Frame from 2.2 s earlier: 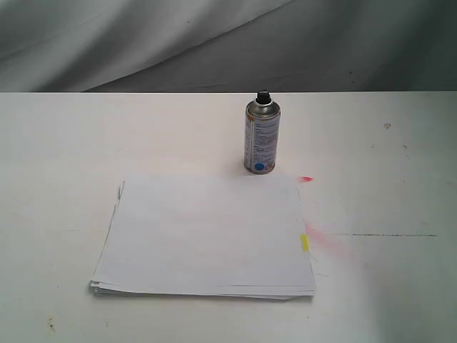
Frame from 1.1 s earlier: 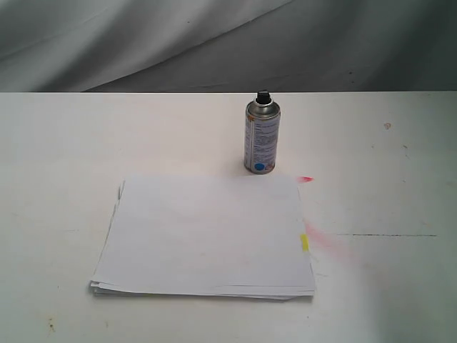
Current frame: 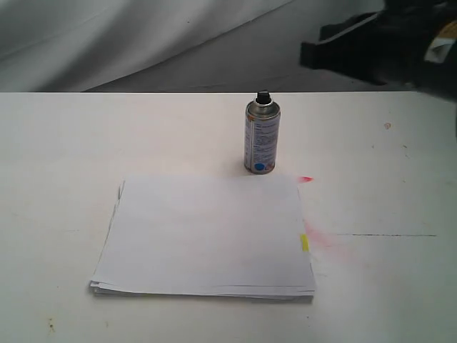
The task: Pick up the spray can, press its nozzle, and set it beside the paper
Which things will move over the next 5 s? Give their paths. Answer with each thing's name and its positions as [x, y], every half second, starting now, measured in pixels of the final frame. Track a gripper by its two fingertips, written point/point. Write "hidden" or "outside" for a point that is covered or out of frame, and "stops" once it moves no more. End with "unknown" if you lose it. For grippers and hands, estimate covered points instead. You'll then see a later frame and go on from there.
spray can with black nozzle: [262, 134] [262, 134] [262, 134] [262, 134] [262, 134] [262, 134] [262, 134] [264, 133] [277, 97] [307, 65] [274, 116]
robot's right gripper: [422, 24]/[422, 24] [356, 117]/[356, 117] [354, 143]/[354, 143] [357, 140]/[367, 140] [338, 140]/[385, 140] [318, 125]/[361, 122] [318, 117]/[359, 115] [323, 118]/[354, 116] [334, 90]/[367, 85] [385, 41]/[427, 26] [317, 131]/[349, 102]

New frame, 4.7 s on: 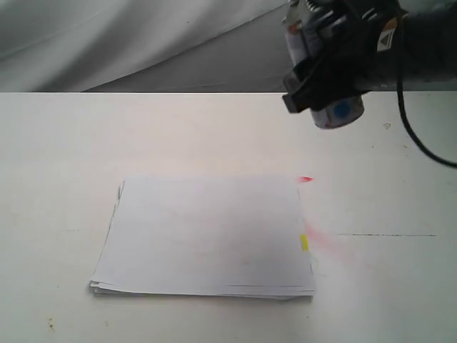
spray can with black nozzle: [322, 59] [242, 155] [247, 152] [253, 148] [256, 146] stops
robot's left gripper: outside outside outside outside outside outside outside outside outside outside [99, 75]/[99, 75]
robot's right gripper: [376, 70]/[418, 53] [298, 139]/[325, 104] [323, 145]/[345, 108] [322, 143]/[343, 107] [323, 135]/[341, 97] stops

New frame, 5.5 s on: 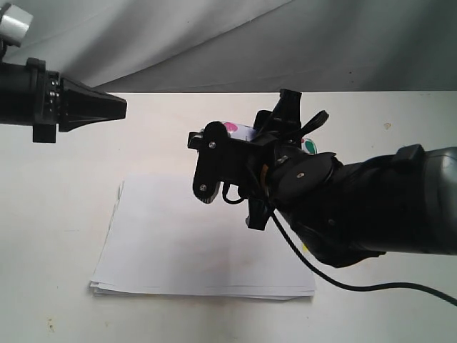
spray can with black nozzle: [256, 148] [256, 148] [256, 148] [256, 149] [254, 150] [252, 153] [268, 159] [269, 162] [264, 160] [260, 161] [256, 161]
robot's left gripper: [129, 108]/[129, 108] [162, 129]/[162, 129] [179, 134]/[179, 134] [183, 139]/[183, 139] [184, 135]/[184, 135] [182, 144]/[182, 144] [216, 160]/[216, 160] [222, 166]/[222, 166] [224, 179]/[224, 179] [186, 143]/[186, 143] [128, 101]/[128, 101]
robot's right gripper: [323, 137]/[342, 99] [323, 137]/[342, 100] [323, 138]/[343, 100] [323, 138]/[342, 100] [317, 140]/[335, 103] [315, 140]/[333, 102] [326, 146]/[344, 109] [323, 149]/[342, 113] [315, 145]/[333, 108] [310, 146]/[328, 109] [310, 147]/[329, 110]

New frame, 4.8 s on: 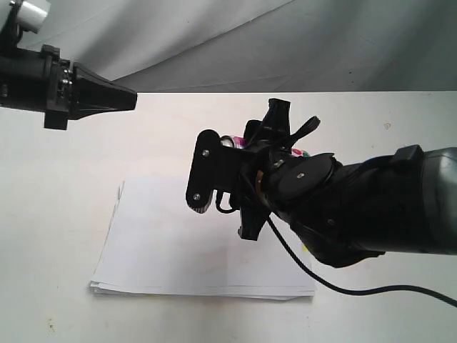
spray can with black nozzle: [257, 161] [254, 161] [289, 113] [364, 72] [369, 147] [392, 110] [408, 72] [402, 57] [354, 119] [333, 146] [331, 148]
robot's left gripper: [140, 101]/[140, 101] [125, 118]/[125, 118] [121, 119]/[121, 119] stops
robot's right gripper: [310, 146]/[328, 109] [311, 150]/[330, 113] [334, 91]/[374, 60] [427, 17]/outside [407, 109]/outside [435, 89]/outside outside outside [396, 104]/[431, 101] [390, 134]/[424, 130] [386, 135]/[419, 129]

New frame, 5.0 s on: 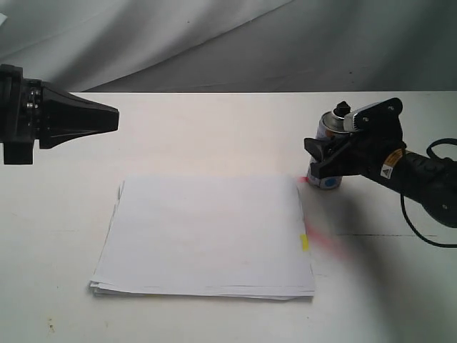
robot's left gripper: [121, 120]/[121, 120] [121, 120]/[121, 120] [121, 120]/[121, 120] [121, 120]/[121, 120] [121, 120]/[121, 120] [122, 110]/[122, 110] outside outside [57, 189]/[57, 189] stops
robot's right gripper: [386, 135]/[419, 129] [384, 136]/[416, 131] [385, 138]/[418, 134] [414, 65]/outside outside outside outside outside outside outside outside

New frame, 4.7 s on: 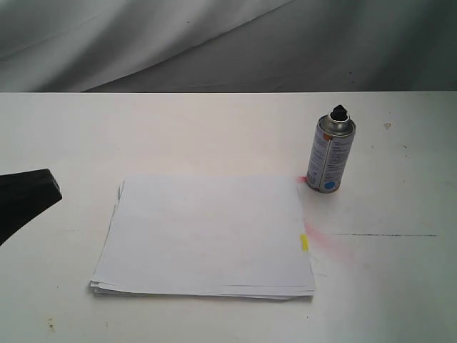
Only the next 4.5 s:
robot's left gripper: [57, 189]/[57, 189] [57, 189]/[57, 189] [57, 189]/[57, 189] [57, 189]/[57, 189] [4, 247]/[4, 247] outside outside outside stops

